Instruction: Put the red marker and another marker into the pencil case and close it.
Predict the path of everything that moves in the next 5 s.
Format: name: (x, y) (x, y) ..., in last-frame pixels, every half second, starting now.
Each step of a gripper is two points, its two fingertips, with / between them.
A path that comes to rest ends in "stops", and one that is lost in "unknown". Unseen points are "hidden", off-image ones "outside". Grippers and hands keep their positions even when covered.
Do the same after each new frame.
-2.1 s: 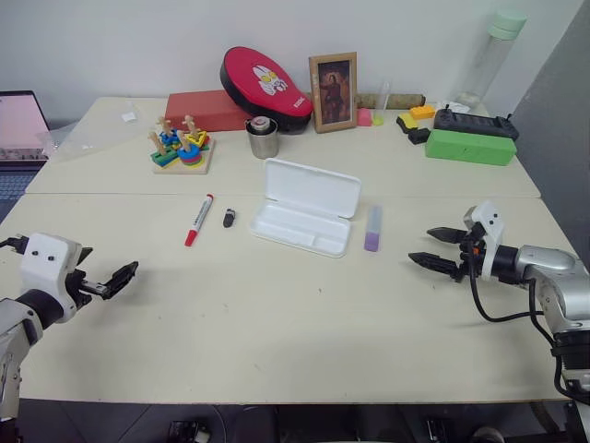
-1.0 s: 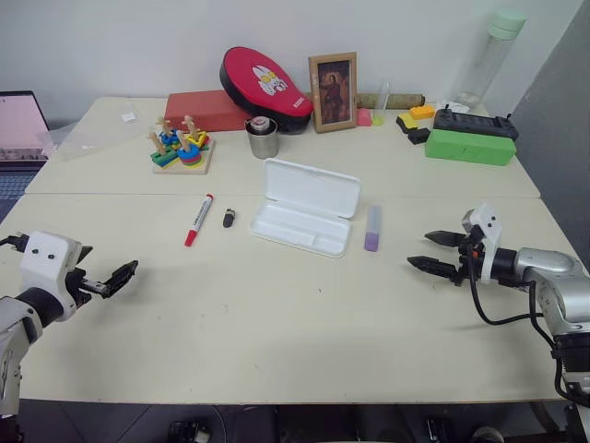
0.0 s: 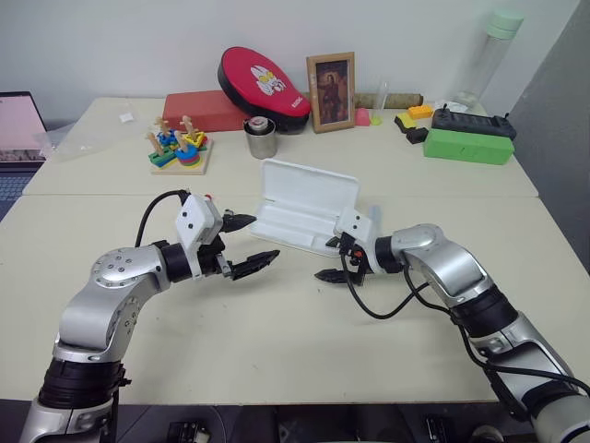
white plastic pencil case: (305, 208) (303, 209) (299, 216) (282, 254) (278, 265) stops
red marker: (199, 220) (199, 220) (199, 220) (199, 220) (199, 220) (199, 220) (199, 220) (197, 219) (188, 218) stops
left gripper: (257, 218)/(280, 251) (257, 220)/(280, 253) (246, 236)/(269, 270) (227, 259)/(251, 295) (229, 254)/(253, 291) (213, 224)/(242, 255) (184, 212)/(218, 227) (163, 221)/(197, 221) (174, 223)/(197, 225) (175, 223)/(189, 226) (176, 223)/(189, 226)
right gripper: (325, 244)/(314, 275) (318, 250)/(315, 260) (315, 258)/(313, 265) (312, 294)/(311, 300) (306, 300)/(306, 313) (303, 268)/(302, 305) (297, 207)/(287, 251) (292, 151)/(271, 190) stops

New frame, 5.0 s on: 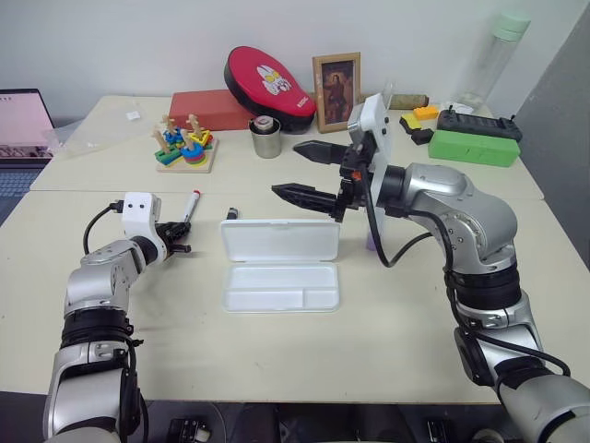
red marker: (185, 217) (253, 108) (294, 198) (286, 240) (278, 281) (278, 281) (279, 272) stops
purple highlighter: (373, 228) (373, 228) (373, 228) (373, 228) (373, 228) (373, 228) (373, 228) (379, 215) (350, 212) (293, 243) (278, 273)
left gripper: (176, 223)/(189, 226) (238, 124)/(247, 132) (280, 195)/(286, 210) (275, 228)/(280, 249) (270, 261)/(274, 288) (309, 167)/(336, 203) (325, 163)/(351, 202) (320, 163)/(345, 202) (275, 190)/(300, 228) (208, 240)/(235, 277) (201, 261)/(229, 296)
right gripper: (292, 148)/(271, 188) (345, 125)/(335, 174) (369, 147)/(357, 194) (367, 180)/(353, 222) (365, 213)/(349, 250) (397, 215)/(365, 224) (386, 234)/(356, 239) (388, 224)/(370, 227) (364, 216)/(352, 227) (312, 239)/(306, 258) (294, 268)/(291, 283)

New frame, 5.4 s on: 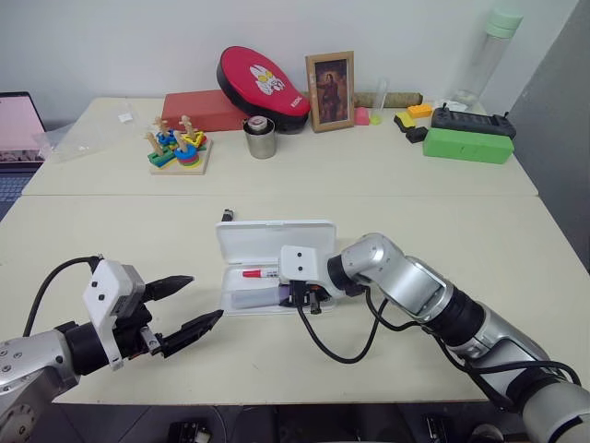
small black USB drive: (230, 218) (230, 218) (230, 218) (230, 218) (223, 220) (221, 220) (221, 220) (234, 183) (270, 172) (305, 272) (321, 294)
left gripper: (195, 278)/(224, 311) (186, 258)/(219, 289) (176, 236)/(212, 263) (133, 194)/(176, 201) (200, 201)/(234, 207) (217, 212)/(240, 217) (215, 219)/(226, 221) (229, 182)/(239, 187) (267, 169)/(274, 177) (303, 267)/(308, 275) (319, 291)/(323, 298)
right gripper: (280, 291)/(278, 304) (271, 269)/(268, 299) (260, 244)/(254, 290) (241, 148)/(229, 202) (267, 132)/(246, 175) (273, 128)/(250, 169) (274, 129)/(251, 170) (306, 145)/(291, 190) (354, 181)/(348, 230) (359, 217)/(349, 264) (363, 246)/(354, 290)

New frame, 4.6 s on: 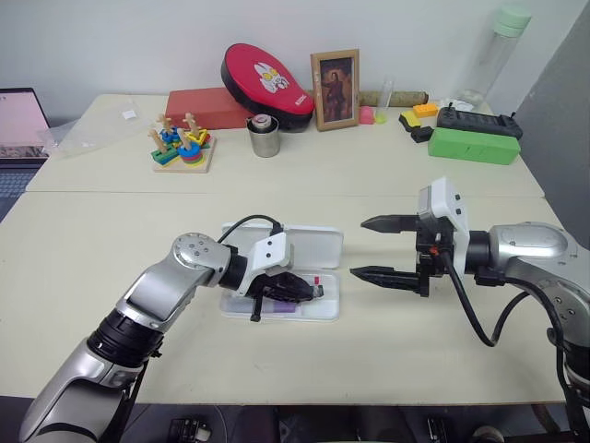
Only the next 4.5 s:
white plastic pencil case: (279, 272) (279, 272) (279, 272) (279, 272) (279, 272) (279, 272) (277, 280) (273, 293) stops
small black USB drive: (313, 292) (321, 297) (324, 307) (323, 308) (322, 308) (322, 308) (322, 308) (322, 308) hidden hidden
left gripper: (310, 287)/(314, 294) (319, 291)/(322, 301) (320, 293)/(320, 317) (283, 263)/(295, 291) (238, 227)/(265, 257) (196, 225)/(231, 254) (184, 231)/(220, 260) (193, 240)/(223, 271) (199, 247)/(227, 281) (171, 211)/(208, 233)
right gripper: (360, 224)/(349, 270) (363, 245)/(354, 290) (363, 245)/(353, 290) (344, 222)/(334, 260) (321, 195)/(309, 223) (299, 195)/(293, 208) (293, 236)/(290, 241) (295, 281)/(293, 285) (298, 285)/(296, 290) (348, 220)/(343, 234)

